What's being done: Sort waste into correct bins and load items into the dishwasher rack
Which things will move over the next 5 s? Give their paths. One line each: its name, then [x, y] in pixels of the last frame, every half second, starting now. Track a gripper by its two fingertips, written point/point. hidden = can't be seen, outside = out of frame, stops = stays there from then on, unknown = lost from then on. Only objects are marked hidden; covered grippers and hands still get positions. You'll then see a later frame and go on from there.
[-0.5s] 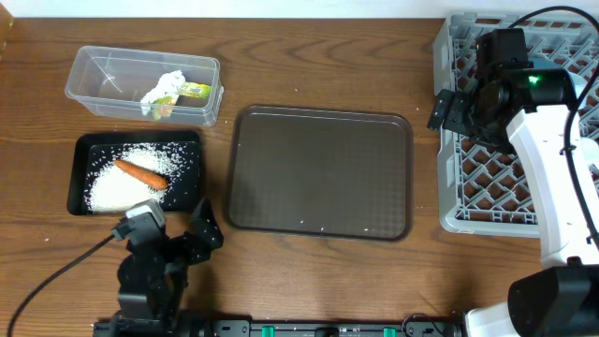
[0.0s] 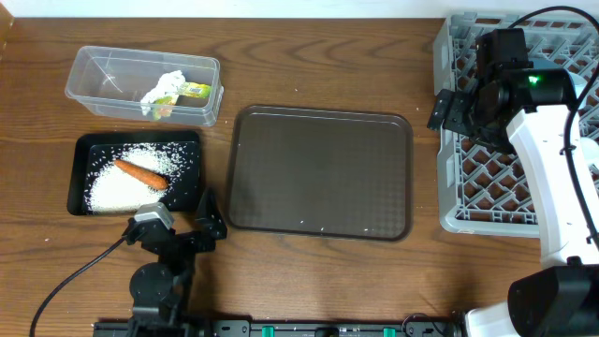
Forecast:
right gripper: [431, 126]/[475, 142] [431, 126]/[475, 142] [431, 126]/[475, 142] [431, 126]/[475, 142] [431, 126]/[475, 142] [456, 128]/[499, 142] [512, 153]/[550, 169] [531, 187]/[574, 212] [507, 190]/[562, 209] [480, 185]/[530, 199] [457, 184]/[507, 193]

